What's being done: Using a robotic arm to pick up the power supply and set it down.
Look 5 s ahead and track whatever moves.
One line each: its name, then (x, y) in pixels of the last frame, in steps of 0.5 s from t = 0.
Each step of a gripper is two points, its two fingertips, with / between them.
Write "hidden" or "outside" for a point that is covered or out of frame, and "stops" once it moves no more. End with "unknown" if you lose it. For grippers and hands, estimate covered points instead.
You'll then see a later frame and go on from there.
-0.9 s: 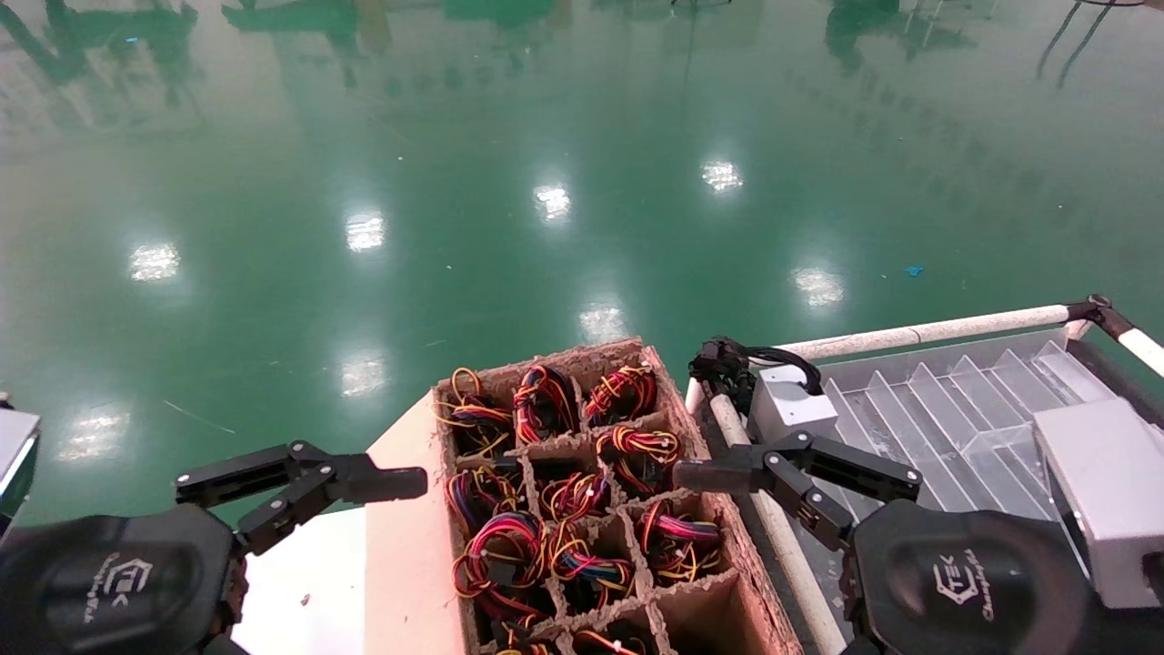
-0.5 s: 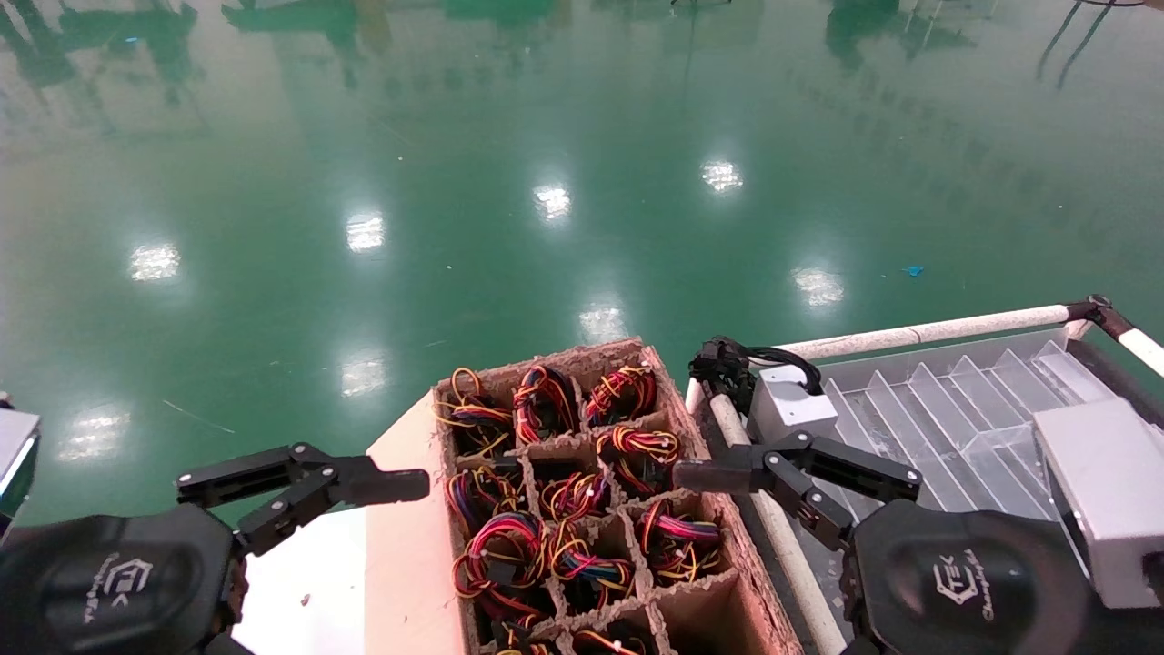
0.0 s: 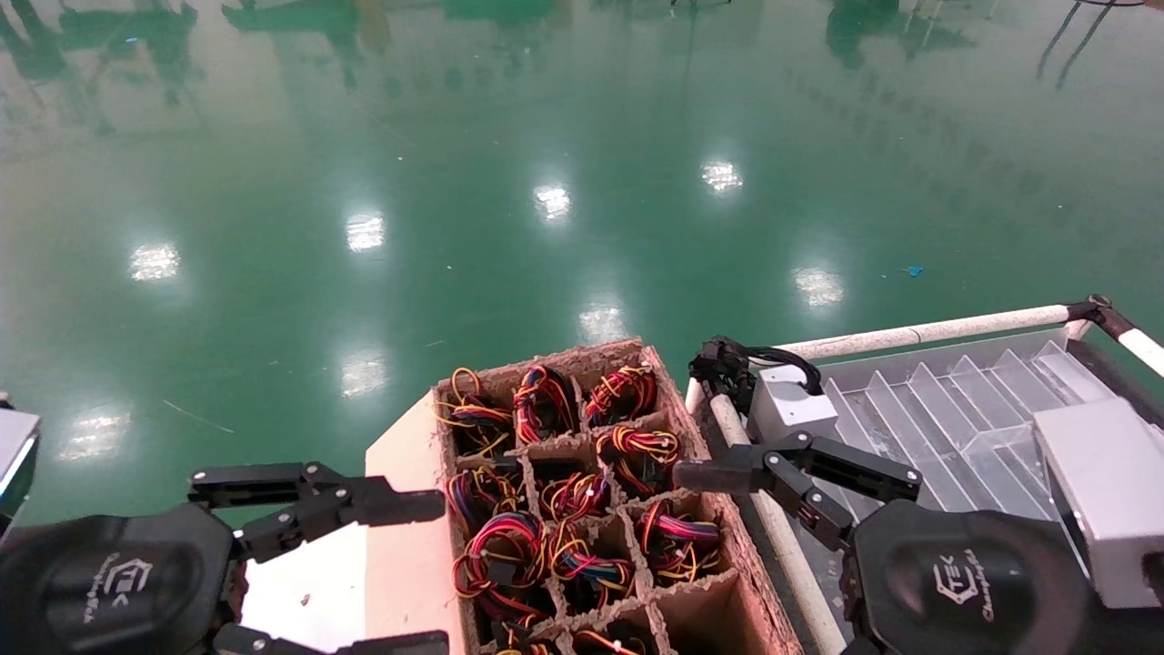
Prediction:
silver power supply with colorful cables: (680, 549) (680, 549) (680, 549) (680, 549) (680, 549) (680, 549) (686, 465) (694, 360) (742, 298) (826, 388) (856, 449)
robot's left gripper: (434, 648)/(435, 499) (449, 600)/(448, 532) (453, 572)/(452, 557) (453, 569)/(453, 559) (453, 574)/(452, 555) (448, 605)/(448, 528) outside/(430, 492) outside/(419, 478) stops
robot's right gripper: outside/(687, 518) outside/(690, 531) (699, 641)/(705, 536) (696, 604)/(699, 515) (686, 578)/(690, 514) (688, 560)/(690, 534) (679, 511)/(680, 505) (697, 328)/(699, 323) (823, 194)/(825, 188) (921, 297)/(922, 292) (897, 376)/(898, 371)

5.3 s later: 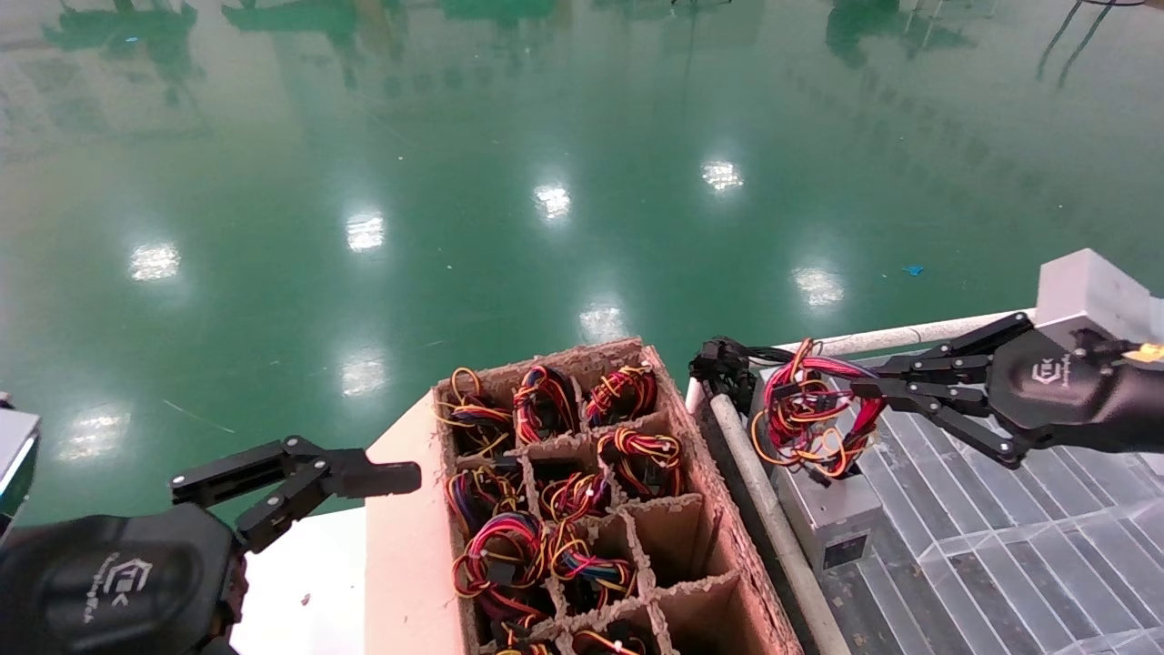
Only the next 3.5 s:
silver power supply with colorful cables: (824, 458) (823, 459) (838, 475) (830, 482) (822, 490) stops
robot's right gripper: (866, 387)/(867, 383) (861, 401)/(862, 397) (884, 418)/(886, 414) (886, 424)/(889, 414) (874, 435)/(886, 399) (829, 448)/(849, 381) (778, 480)/(797, 390) (727, 553)/(739, 435)

